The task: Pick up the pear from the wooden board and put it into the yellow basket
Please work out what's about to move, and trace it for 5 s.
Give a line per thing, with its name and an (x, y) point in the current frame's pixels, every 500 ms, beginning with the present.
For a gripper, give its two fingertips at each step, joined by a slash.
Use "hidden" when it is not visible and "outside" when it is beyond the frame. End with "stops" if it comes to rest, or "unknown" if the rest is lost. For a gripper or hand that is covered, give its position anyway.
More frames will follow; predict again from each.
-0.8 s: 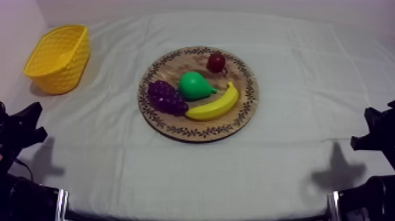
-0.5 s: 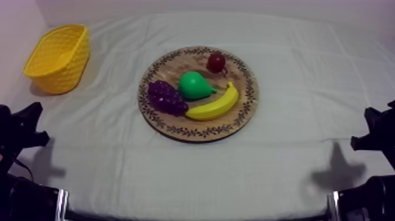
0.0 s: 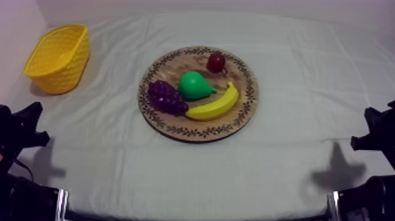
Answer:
robot's left gripper: (36, 106)/(36, 106) (21, 99)/(21, 99) outside (8, 0)/(8, 0) outside (141, 18)/(141, 18) (166, 45)/(169, 50) (159, 39)/(178, 77) (169, 55)/(185, 90) (180, 67)/(194, 99) (189, 77)/(200, 108)

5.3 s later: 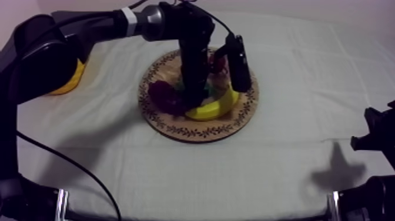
green pear: (194, 88) (186, 83) (129, 40) (65, 3) (46, 16) (57, 41) (68, 57) stops
robot's left gripper: (191, 79)/(201, 105) (185, 77)/(194, 98) (133, 23)/(149, 41) outside (41, 10)/(59, 15) (47, 30)/(70, 37) (27, 10)/(55, 16) outside outside (22, 95)/(23, 95) (36, 112)/(36, 112)

